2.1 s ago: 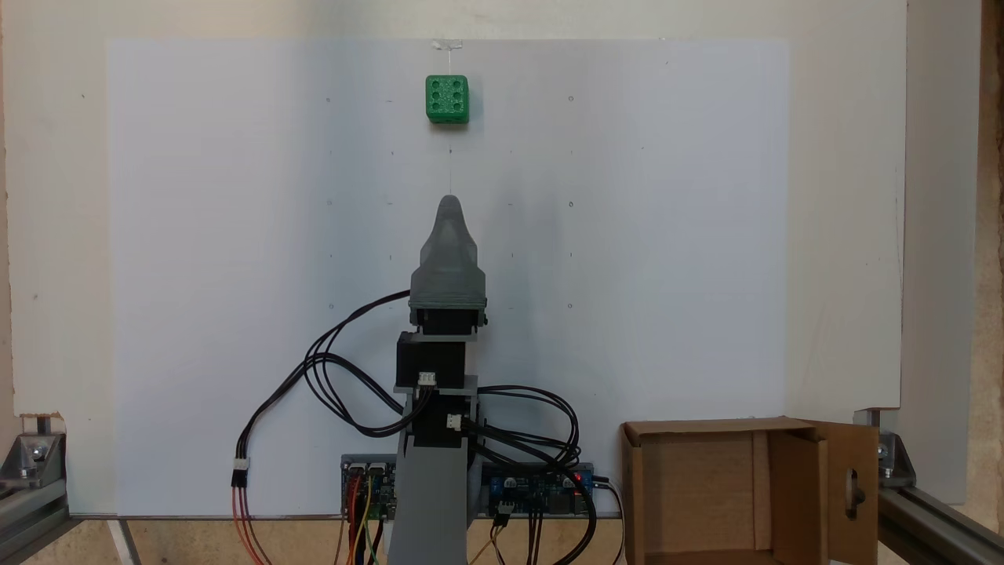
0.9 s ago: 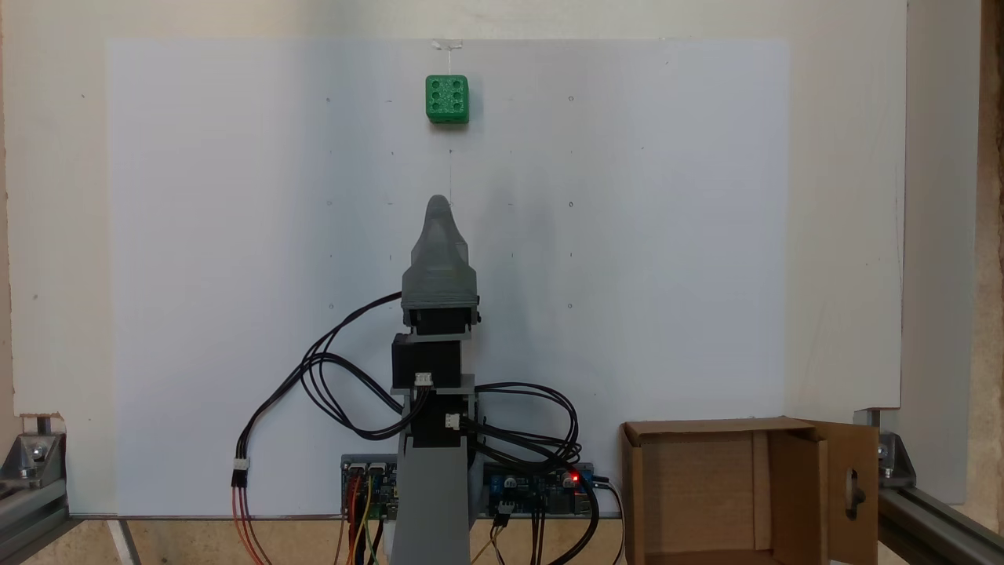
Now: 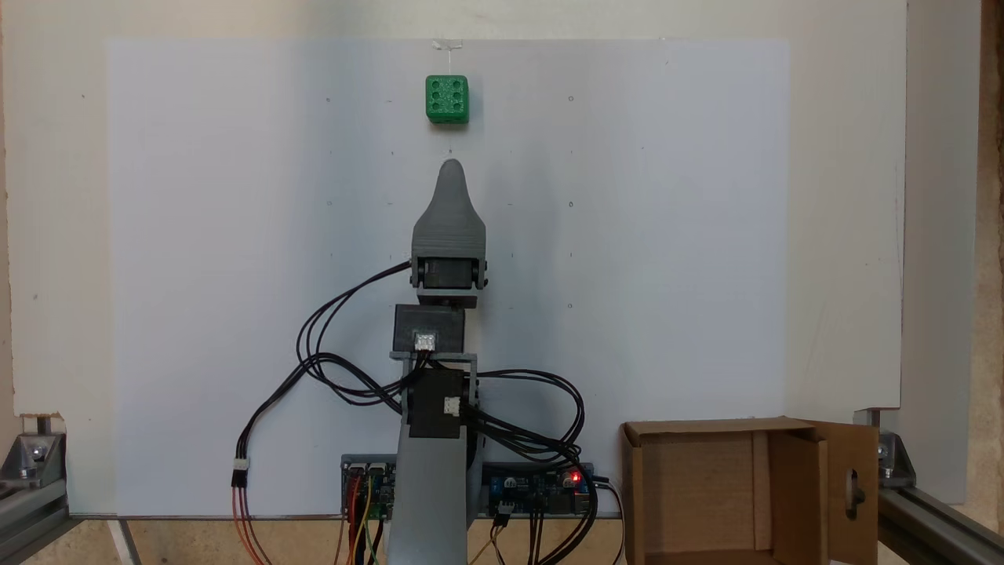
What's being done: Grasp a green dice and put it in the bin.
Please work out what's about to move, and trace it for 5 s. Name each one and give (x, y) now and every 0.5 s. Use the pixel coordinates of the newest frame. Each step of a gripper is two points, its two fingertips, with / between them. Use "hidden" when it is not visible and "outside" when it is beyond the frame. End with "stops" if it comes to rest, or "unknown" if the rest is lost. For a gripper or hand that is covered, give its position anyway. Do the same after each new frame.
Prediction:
gripper: (448, 161)/(447, 181) (438, 116)/(437, 171) (448, 125)/(440, 196) (452, 59)/(442, 132) (456, 51)/(446, 120) (456, 53)/(447, 121) (454, 50)/(447, 119) (453, 54)/(447, 122) (448, 43)/(443, 110) (450, 41)/(444, 108) (455, 53)/(449, 116)

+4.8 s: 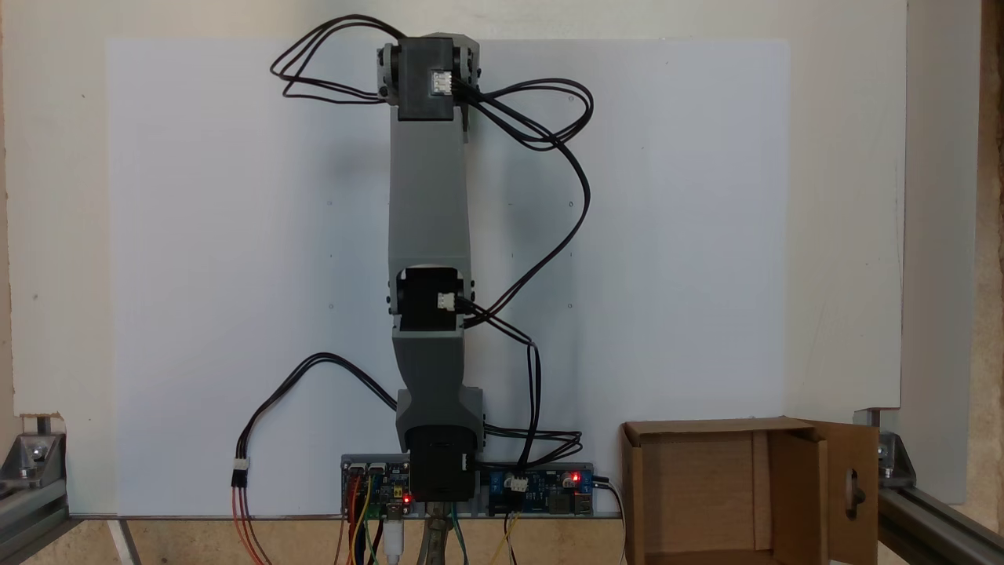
green dice: hidden hidden hidden hidden hidden hidden hidden hidden (730, 388) (728, 465) (721, 492)
gripper: (455, 49)/(448, 113) (456, 55)/(449, 117) (457, 60)/(450, 120) (457, 65)/(452, 113) (458, 67)/(453, 109) (458, 78)/(455, 109) (461, 88)/(457, 121) (525, 113)/(512, 148) (756, 321)/(721, 338) (770, 485)/(733, 491) (746, 498)/(714, 502)

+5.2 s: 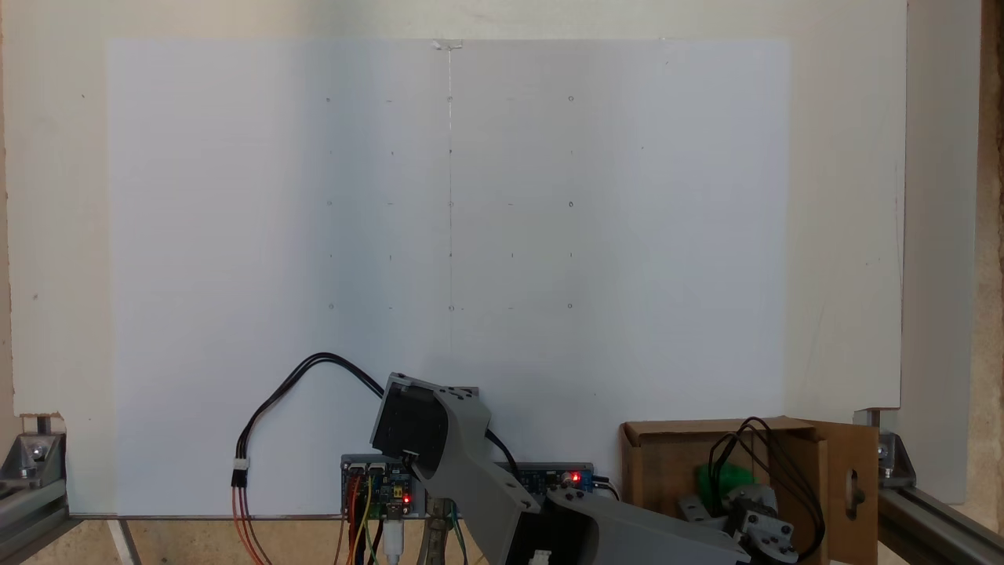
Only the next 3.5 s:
gripper: (765, 492)/(709, 499) (842, 474)/(767, 478) (701, 177)/(642, 220) (405, 85)/(408, 158) (440, 131)/(437, 181) (459, 149)/(454, 186) (458, 189)/(454, 207) (459, 225)/(455, 217)

